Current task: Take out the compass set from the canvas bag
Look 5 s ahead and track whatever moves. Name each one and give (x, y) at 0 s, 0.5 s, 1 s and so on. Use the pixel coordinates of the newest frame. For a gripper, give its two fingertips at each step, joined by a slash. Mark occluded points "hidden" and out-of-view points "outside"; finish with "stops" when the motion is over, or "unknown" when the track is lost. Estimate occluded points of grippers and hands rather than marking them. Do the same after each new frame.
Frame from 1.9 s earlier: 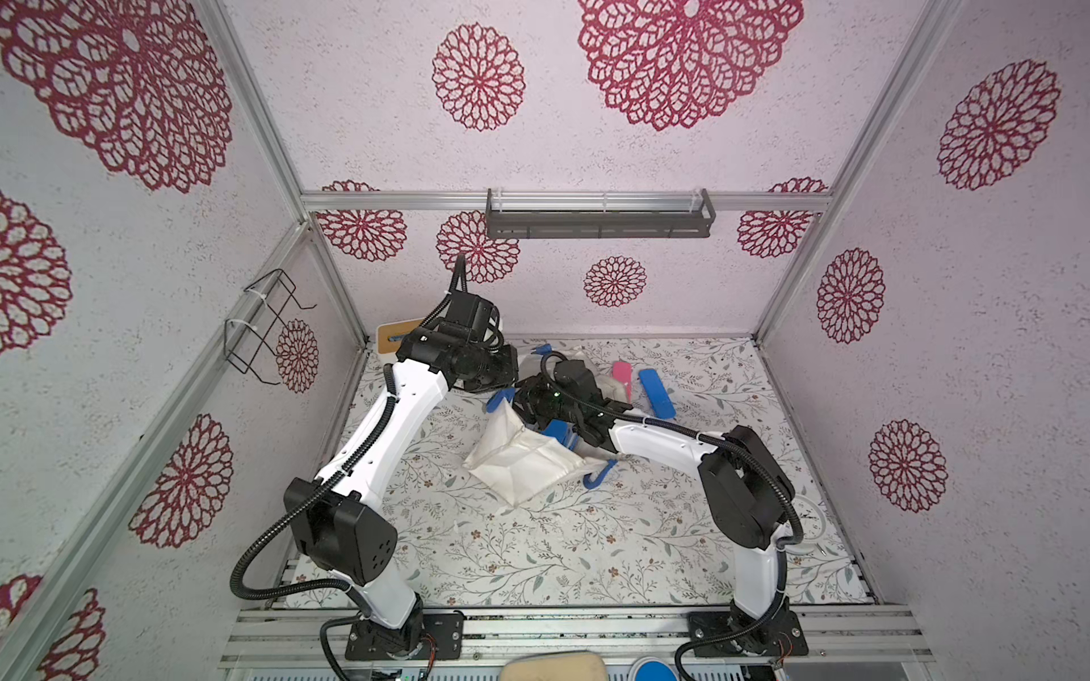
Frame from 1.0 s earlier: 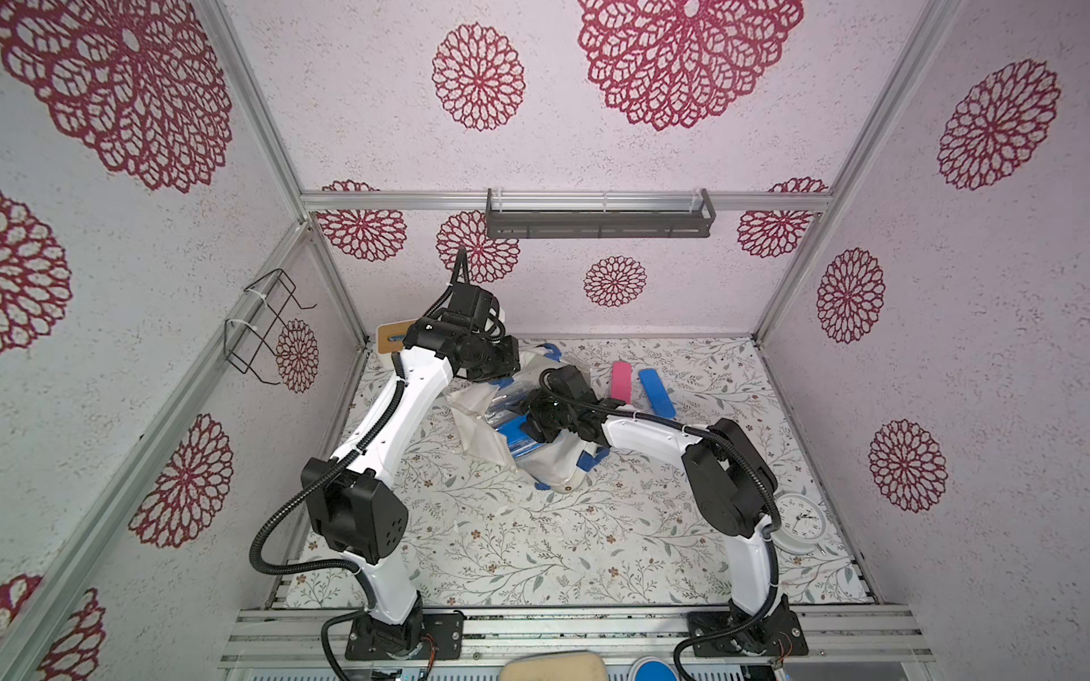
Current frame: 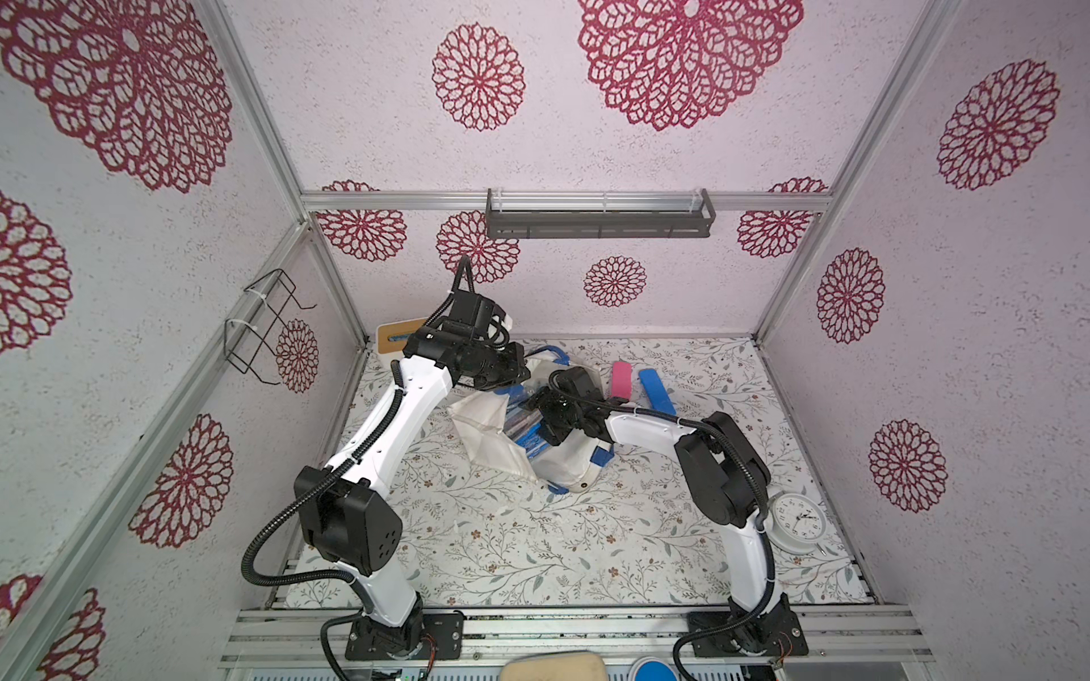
white canvas bag with blue handles: (531, 422) (532, 421) (533, 421) (527, 413) (517, 404) stops
blue compass set case: (526, 421) (529, 428) (532, 436) (530, 429) (532, 398) (582, 379) (651, 379) (635, 443) (618, 447) stops
blue compass set case: (536, 439) (538, 443) (540, 447) (538, 439) (534, 416) (533, 410) (531, 407) (525, 403) (529, 411) (531, 414) hidden
clear grey compass set case: hidden hidden (519, 414) (514, 409) (508, 405) (511, 402) (508, 401) (501, 398) (505, 403) stops
left gripper: (526, 373)/(521, 380) (524, 372)/(519, 379) (522, 371)/(516, 378) (510, 365)/(505, 372) (493, 364)/(488, 370) (487, 367)/(482, 374) (477, 365)/(472, 372) (468, 363)/(463, 370) (485, 364)/(480, 371) (496, 364)/(491, 371) (504, 366)/(499, 373)
right gripper: (526, 409)/(538, 431) (532, 416)/(541, 432) (537, 423)/(544, 434) (535, 411)/(541, 419) (536, 369)/(541, 378) (586, 351)/(593, 360) (657, 353)/(663, 363) (634, 419)/(644, 426) (619, 420)/(634, 430) (634, 376)/(645, 388) (521, 412)/(531, 424)

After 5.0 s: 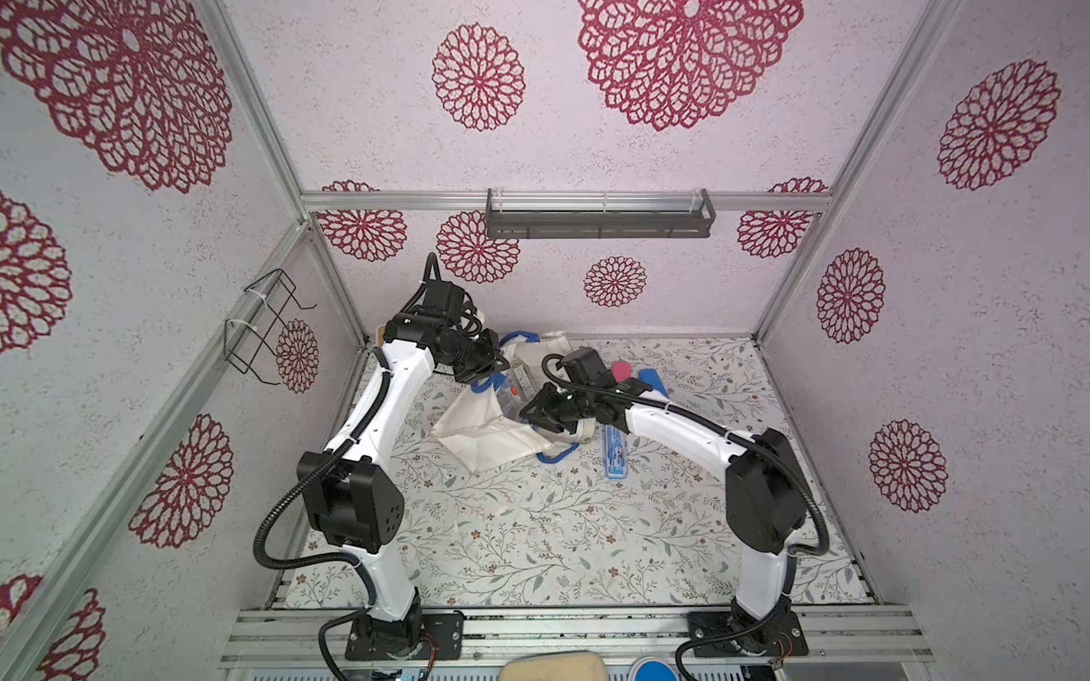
right gripper: (521, 412)/(531, 424) (514, 429)/(526, 444) (534, 418)/(545, 435) (530, 414)/(540, 430) (530, 414)/(538, 429) (532, 416)/(539, 429) (532, 416)/(538, 428) (526, 410)/(531, 420) (524, 406)/(529, 416) (532, 399)/(537, 408) (540, 391)/(545, 400)

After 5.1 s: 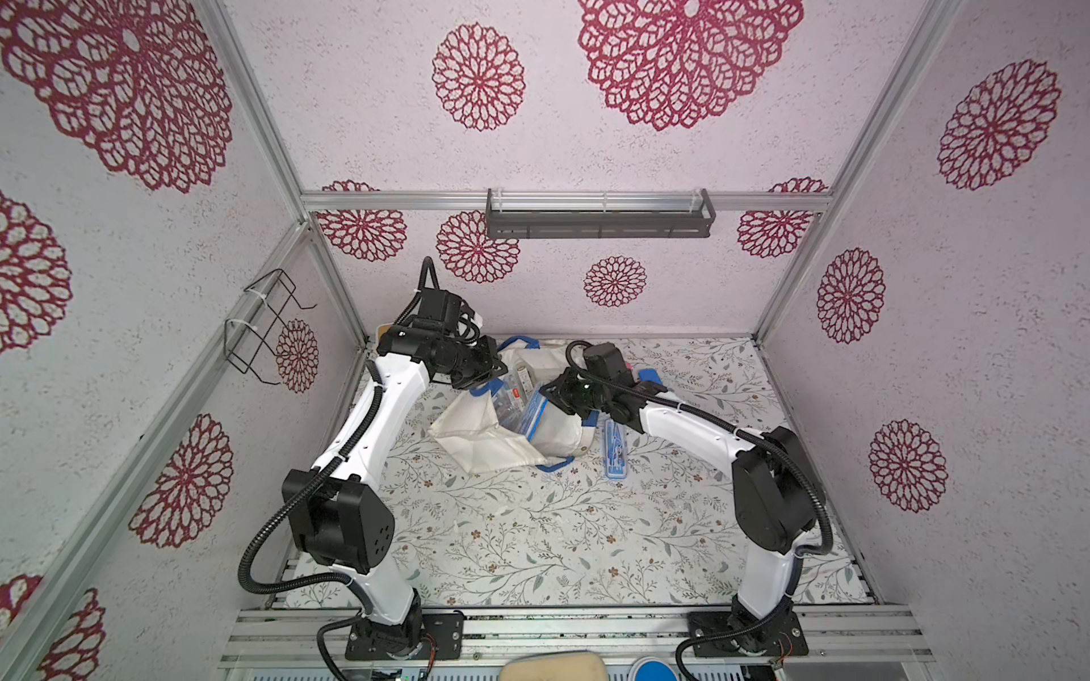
blue compass set case: (533, 417) (609, 423) (646, 441) (650, 455) stops
clear grey compass set case: (513, 412) (513, 410) (513, 409) (513, 409) (513, 409) (515, 411) (518, 418) (523, 428) (525, 429) (525, 419) (545, 402)
right gripper: (542, 390)/(547, 398) (614, 393)/(620, 401) (647, 412)/(654, 418) (646, 428)/(656, 434) (623, 405)/(632, 415) (572, 395)/(580, 408) (531, 433)/(542, 447) (534, 425)/(544, 441) (527, 421)/(535, 432) (530, 406)/(535, 415) (554, 387)/(559, 395)

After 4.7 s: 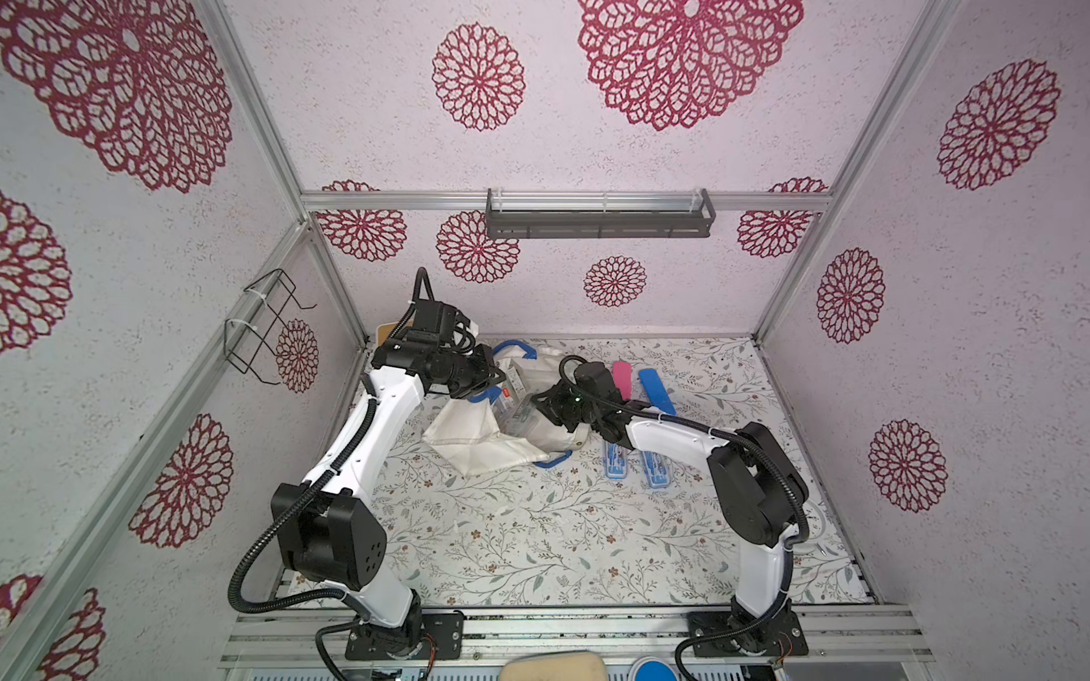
clear grey compass set case: (525, 414) (558, 395) (605, 374) (611, 377) (596, 389) (594, 393) (594, 395) hidden hidden hidden hidden
left gripper: (504, 378)/(499, 385) (502, 374)/(496, 381) (488, 366)/(483, 373) (482, 363)/(477, 369) (486, 364)/(481, 371) (499, 368)/(494, 375) (504, 369)/(499, 375) (501, 364)/(496, 371) (502, 364)/(497, 371) (513, 378)/(508, 385) (517, 381)/(512, 388)
right gripper: (531, 398)/(536, 407) (568, 379)/(574, 388) (617, 358)/(621, 366) (620, 364)/(625, 372) (601, 375)/(608, 381) (608, 366)/(617, 377) (571, 392)/(582, 403) (526, 436)/(538, 448) (492, 439)/(504, 451) (530, 438)/(545, 451) (526, 440)/(541, 453)

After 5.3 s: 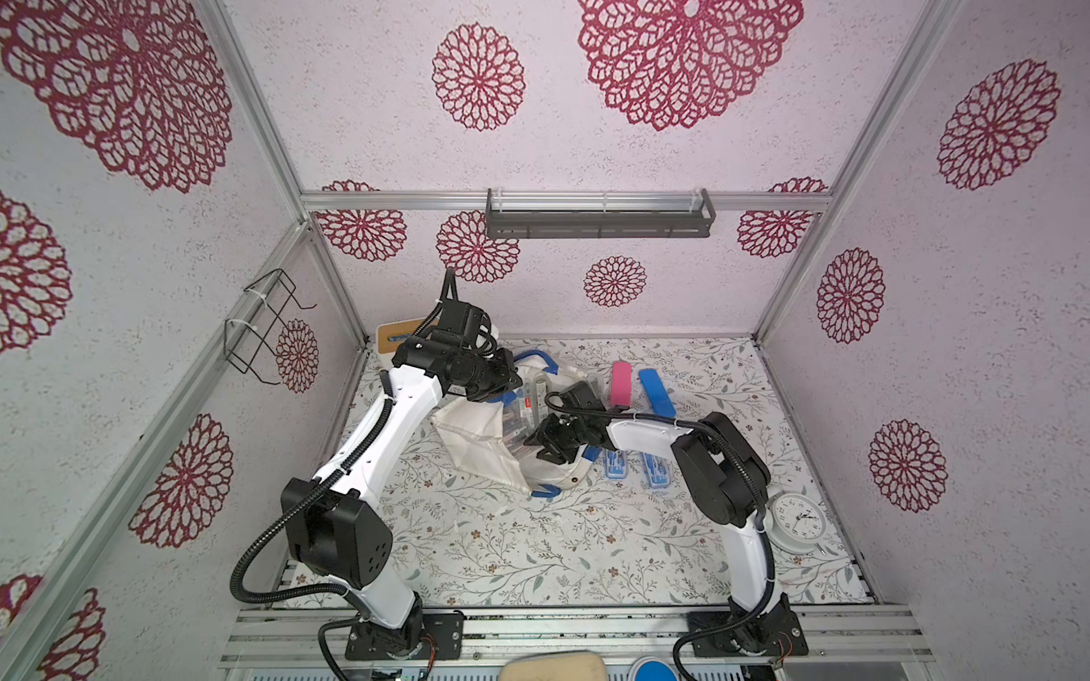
white canvas bag with blue handles: (514, 426) (513, 423) (513, 420) (513, 417) (512, 409) (509, 404) (508, 403) (508, 405) (509, 407) stops
clear pink compass set case: (523, 444) (523, 442) (523, 439) (524, 433) (538, 416) (594, 390) (605, 416) (586, 450) stops
left gripper: (519, 383)/(514, 390) (519, 383)/(513, 390) (518, 382)/(513, 389) (514, 379)/(509, 385) (502, 371)/(497, 378) (488, 366)/(483, 373) (478, 364)/(472, 371) (476, 365)/(471, 372) (490, 370)/(485, 376) (508, 374)/(503, 381) (514, 379)/(509, 385)
right gripper: (525, 441)/(538, 455) (522, 435)/(532, 447) (522, 430)/(530, 440) (526, 424)/(533, 432) (543, 402)/(550, 409) (602, 367)/(608, 374) (610, 395)/(616, 402) (585, 432)/(593, 438) (572, 422)/(581, 431) (553, 409)/(563, 421) (531, 425)/(544, 438)

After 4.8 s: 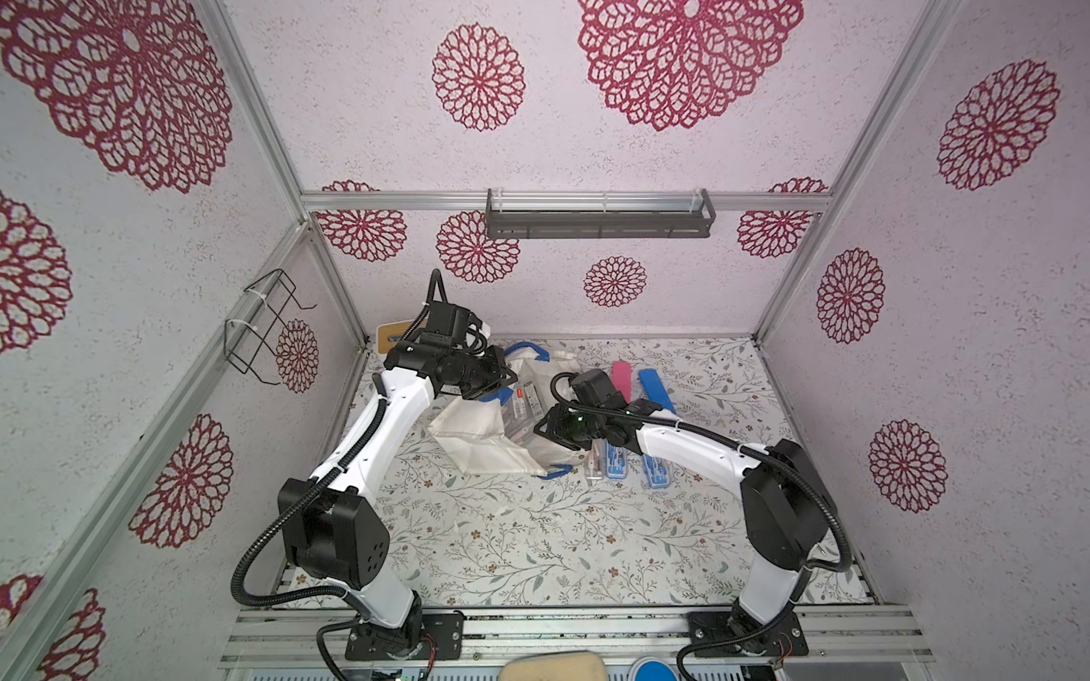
clear pink compass set case: (518, 431) (518, 431) (518, 429) (514, 426) (513, 414) (543, 409) (628, 379) (684, 433) (689, 455) (685, 465) hidden
left gripper: (514, 378)/(509, 385) (513, 380)/(508, 386) (514, 380)/(509, 386) (513, 380)/(508, 386) (497, 371)/(492, 378) stops
right gripper: (535, 429)/(547, 439) (525, 417)/(538, 434) (519, 410)/(533, 427) (511, 409)/(521, 422) (519, 390)/(526, 400) (550, 380)/(557, 390) (634, 348)/(641, 357) (679, 405)/(690, 411) (680, 424)/(697, 429) (673, 429)/(695, 434) (598, 428)/(615, 438)

